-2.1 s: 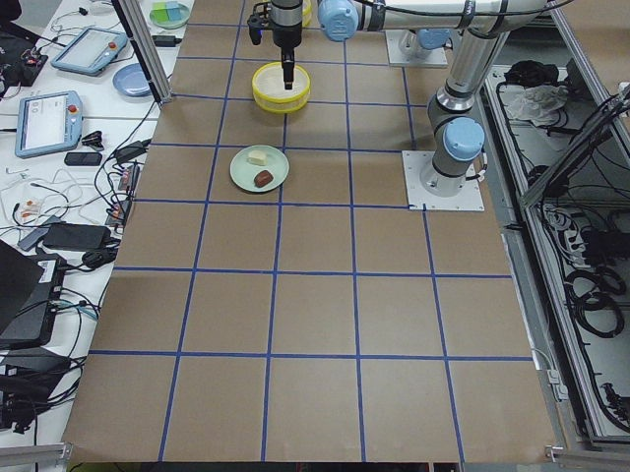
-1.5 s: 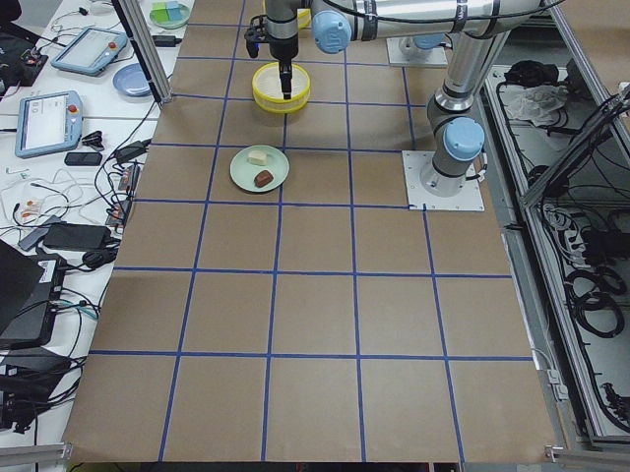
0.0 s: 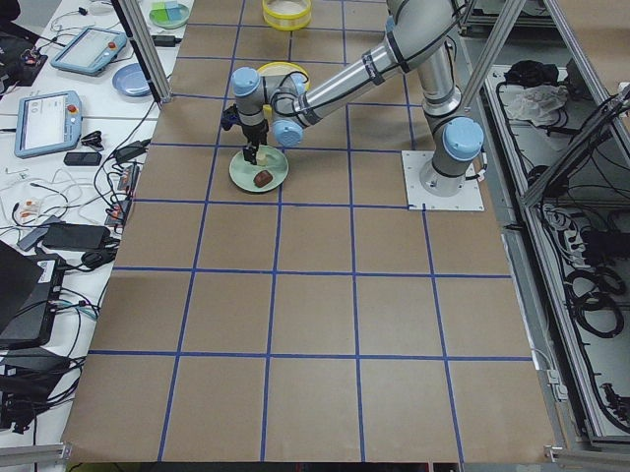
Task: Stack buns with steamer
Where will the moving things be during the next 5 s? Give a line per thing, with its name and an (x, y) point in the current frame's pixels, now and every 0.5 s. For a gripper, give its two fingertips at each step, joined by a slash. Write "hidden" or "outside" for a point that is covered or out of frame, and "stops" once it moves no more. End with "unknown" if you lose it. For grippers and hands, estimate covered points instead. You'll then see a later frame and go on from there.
white bun: (257, 157) (257, 157) (255, 144) (251, 113) (257, 104) (264, 95) (270, 88) hidden hidden hidden hidden
yellow steamer basket: (286, 11) (286, 11) (286, 11) (286, 10) (284, 7) (282, 4) (280, 3) (276, 6) (273, 9) (271, 15) (277, 37)
robot's left gripper: (255, 163)/(264, 145) (257, 166)/(262, 156) (253, 148)/(254, 145) (255, 101)/(255, 99) (276, 85)/(276, 83) (284, 91)/(283, 83) (285, 94)/(281, 73) (283, 93)/(279, 71) (266, 102)/(267, 83) (256, 138)/(257, 119) (263, 178)/(259, 158)
robot's right gripper: outside outside (288, 0)/outside outside outside outside outside outside outside (277, 2)/(277, 1) (285, 27)/(285, 26)

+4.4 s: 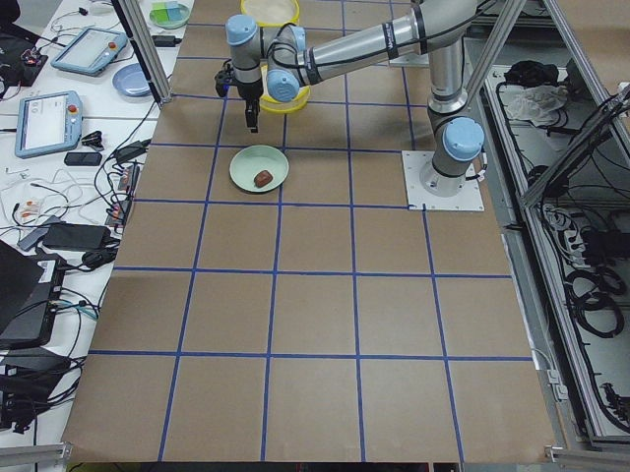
brown bun: (263, 179) (263, 179) (263, 179) (263, 179) (261, 174) (257, 160) (255, 144) (263, 118) (272, 92) (281, 70) (289, 77)
yellow steamer basket: (270, 12) (276, 35) (284, 59) (283, 67) (281, 71) stops
robot's left gripper: (256, 132)/(258, 113) (262, 174)/(259, 154) (263, 186)/(254, 167) (263, 184)/(253, 167) (266, 183)/(260, 171) (261, 176)/(259, 172) (255, 146)/(253, 143) (258, 114)/(256, 112) (272, 79)/(270, 77) (284, 73)/(280, 68) (291, 74)/(277, 57)
robot's right gripper: outside (283, 24)/(284, 23) (291, 45)/(291, 44) (291, 53)/(292, 51) (287, 56)/(288, 55) (287, 56)/(288, 55) (287, 57)/(288, 55) (286, 58)/(287, 53) (281, 37)/(285, 26) outside outside

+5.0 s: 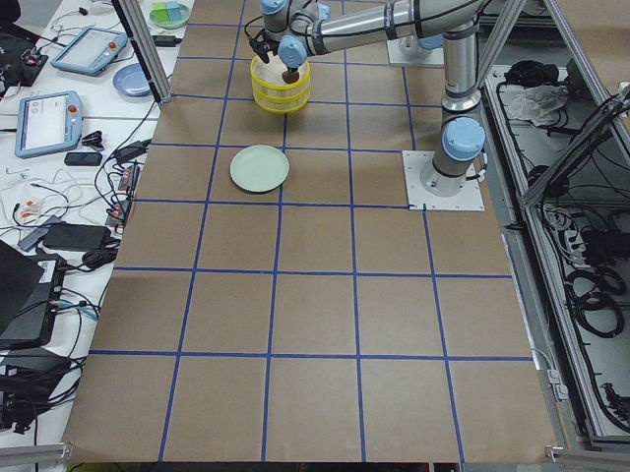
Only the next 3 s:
robot's left gripper: (291, 74)/(277, 57) (283, 75)/(274, 55) (275, 84)/(274, 65) (276, 85)/(277, 66) (288, 81)/(289, 61) (290, 89)/(291, 69) (292, 92)/(293, 71)

